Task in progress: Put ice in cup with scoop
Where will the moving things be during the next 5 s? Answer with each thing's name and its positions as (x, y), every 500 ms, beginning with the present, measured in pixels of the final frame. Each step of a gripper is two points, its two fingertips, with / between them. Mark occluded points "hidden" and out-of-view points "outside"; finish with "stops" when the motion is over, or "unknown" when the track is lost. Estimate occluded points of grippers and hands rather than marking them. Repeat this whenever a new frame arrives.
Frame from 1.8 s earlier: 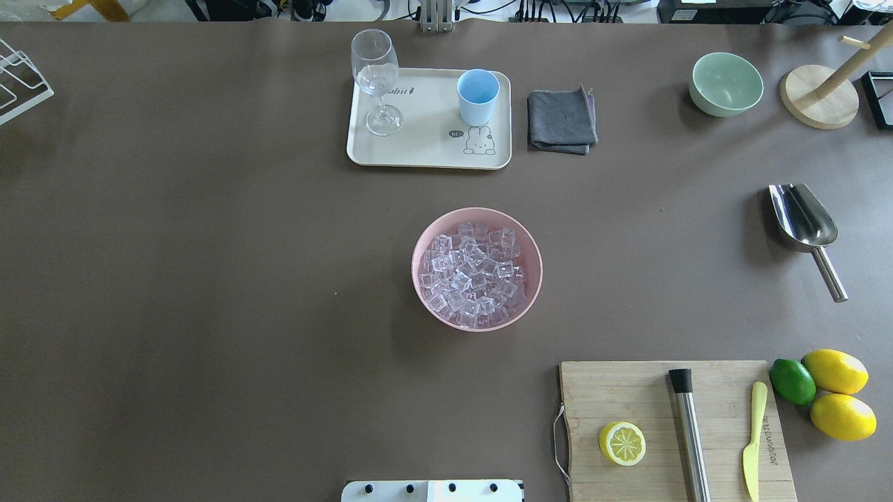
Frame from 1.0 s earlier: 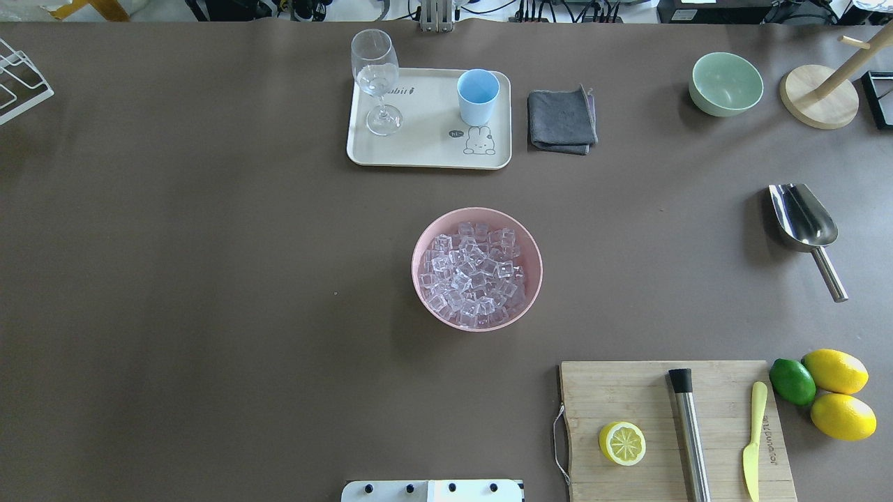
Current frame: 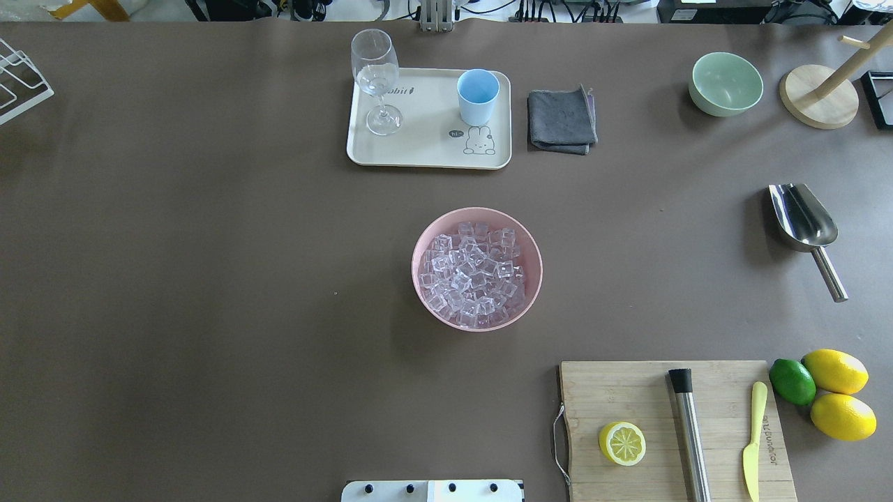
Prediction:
metal scoop: (808, 230) (808, 230) (808, 230) (808, 230) (808, 230) (808, 230) (809, 220) (792, 192) (763, 152) (710, 163) (685, 192)
robot's left gripper: outside outside (24, 176)/(65, 192) (146, 193)/(172, 221) (197, 204)/(219, 236) (243, 218)/(263, 252) (291, 230)/(308, 269) (349, 222)/(360, 264) (385, 230)/(391, 276) (409, 251)/(410, 300) (419, 263)/(421, 311)
robot's right gripper: outside (857, 235)/outside (830, 265)/(877, 260) (812, 279)/(860, 273) (803, 284)/(849, 279) (809, 285)/(830, 283) (814, 281)/(825, 280) (811, 257)/(823, 255) (774, 207)/(783, 200) (748, 217)/(752, 205) (754, 225)/(753, 211)

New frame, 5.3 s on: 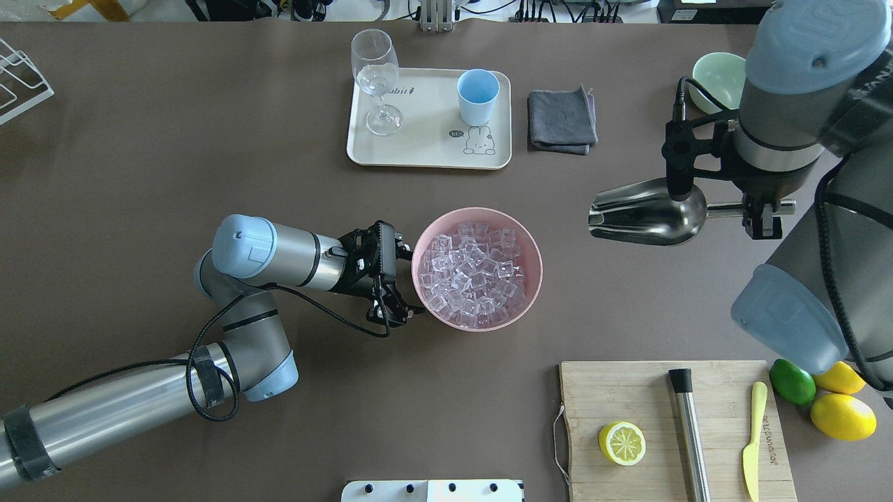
metal scoop: (668, 212) (650, 212) (630, 200) (571, 232) (550, 240) (533, 243) (516, 247) (499, 256) (477, 273) (478, 269) (483, 260)
clear ice cubes: (472, 273) (472, 273) (472, 273) (472, 273) (472, 273) hidden hidden hidden (444, 271) (445, 262) (453, 251)
robot's right gripper: (744, 224)/(742, 210) (706, 197)/(704, 184) (664, 210)/(661, 197) (649, 236)/(645, 223) (634, 235)/(631, 222) (615, 234)/(613, 222) (595, 240)/(594, 228) (566, 267)/(565, 254) (566, 278)/(566, 265) (566, 280)/(567, 267) (552, 278)/(556, 266)

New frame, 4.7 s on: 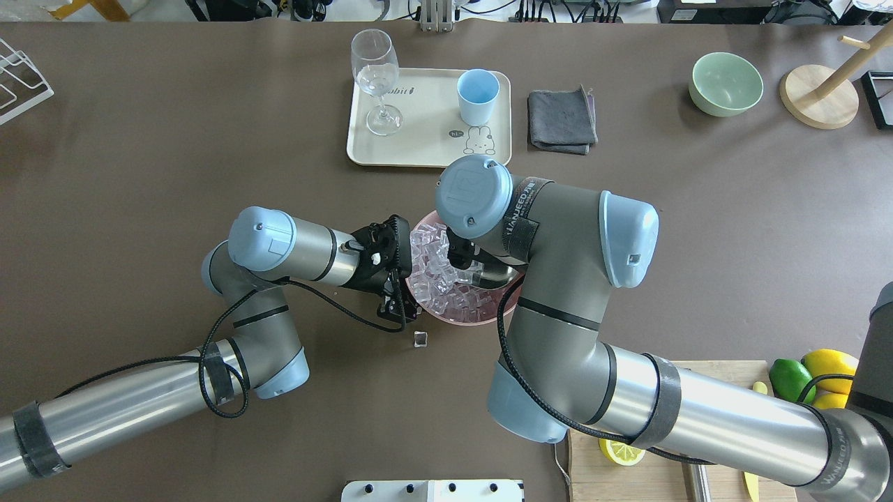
metal scoop: (480, 265) (485, 256) (493, 250) (521, 218) (527, 176) (523, 126) (554, 112) (567, 104) (555, 97) (543, 91) (530, 85)
pink bowl of ice: (467, 265) (472, 256) (476, 251) stops
clear ice cubes: (446, 257) (457, 247) (469, 241) (491, 206) (502, 167) (501, 115) (539, 102) (555, 100) hidden hidden hidden
robot's left gripper: (425, 261)/(429, 308) (425, 260)/(429, 307) (425, 259)/(429, 307) (426, 259)/(429, 307) (424, 257)/(428, 305) (421, 253)/(426, 301) (395, 233)/(402, 281) (315, 214)/(328, 263) (207, 183)/(230, 228) (113, 182)/(144, 218) outside/(14, 218)
robot's right gripper: (557, 278)/(559, 266) (554, 279)/(558, 267) (569, 283)/(573, 271) (588, 258)/(593, 245) (584, 212)/(591, 200) (575, 189)/(583, 177) (600, 175)/(608, 164) (611, 163)/(620, 156) (583, 143)/(593, 137) (557, 132)/(568, 127) (549, 131)/(560, 126)

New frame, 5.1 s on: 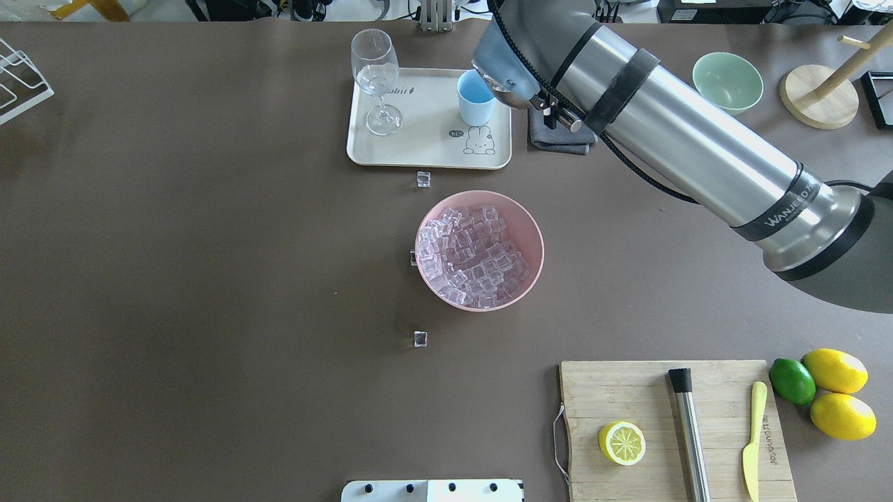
metal scoop: (527, 84) (521, 82) (516, 81) (512, 81) (515, 82) (563, 71) (648, 67) (753, 101) (834, 155) (834, 202) (830, 211)
robot's right gripper: (549, 130)/(560, 125) (552, 131)/(563, 126) (546, 125)/(557, 120) (547, 123)/(558, 118) (548, 123)/(558, 118) (590, 116)/(601, 110) (714, 132)/(727, 126) (817, 171)/(831, 166) (850, 225)/(863, 222) (842, 258)/(855, 258) (823, 286)/(835, 286)

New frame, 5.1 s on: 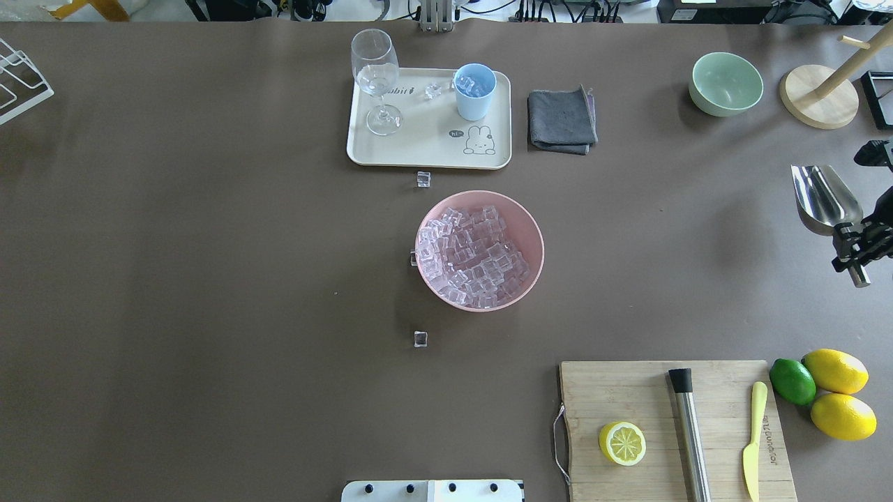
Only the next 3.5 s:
metal scoop: (829, 212) (813, 237) stops
robot's right gripper: (822, 288)/(834, 288) (817, 290)/(839, 290) (802, 275)/(850, 273) (860, 190)/outside outside outside stops

